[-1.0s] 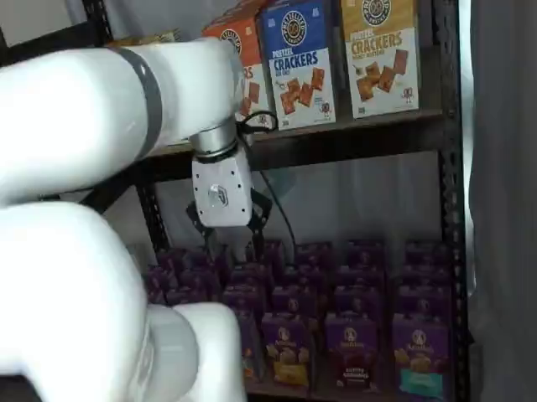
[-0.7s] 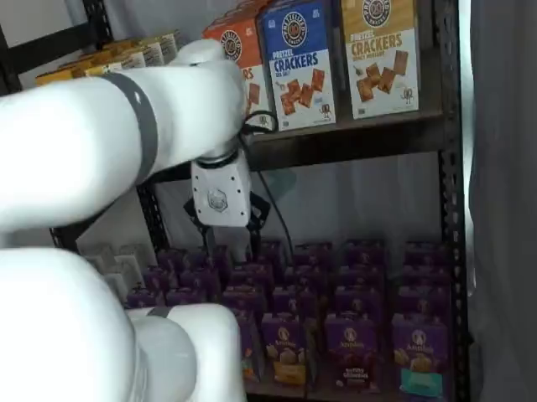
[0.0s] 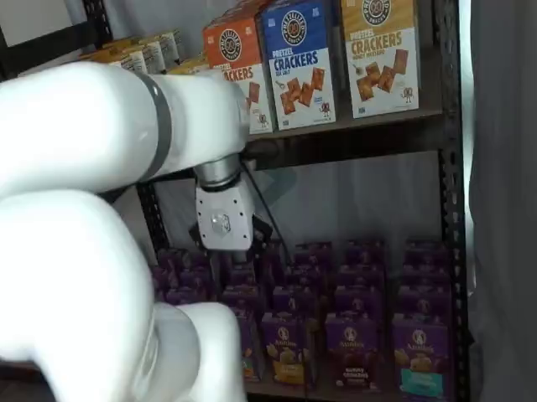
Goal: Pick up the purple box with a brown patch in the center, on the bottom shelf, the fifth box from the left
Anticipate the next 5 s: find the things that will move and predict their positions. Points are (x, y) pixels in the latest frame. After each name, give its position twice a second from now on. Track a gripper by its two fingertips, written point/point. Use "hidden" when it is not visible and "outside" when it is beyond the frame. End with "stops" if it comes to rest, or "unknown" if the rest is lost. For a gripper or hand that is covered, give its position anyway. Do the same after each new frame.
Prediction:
gripper: (218, 272)/(258, 274) (230, 293)/(268, 293) (244, 298)/(281, 297) (258, 302)/(293, 301) (272, 308)/(307, 307) (280, 325)/(314, 325) (292, 331)/(325, 330) (305, 324)/(337, 323) (313, 317)/(345, 316) (321, 311)/(352, 311) (328, 309)/(359, 309)

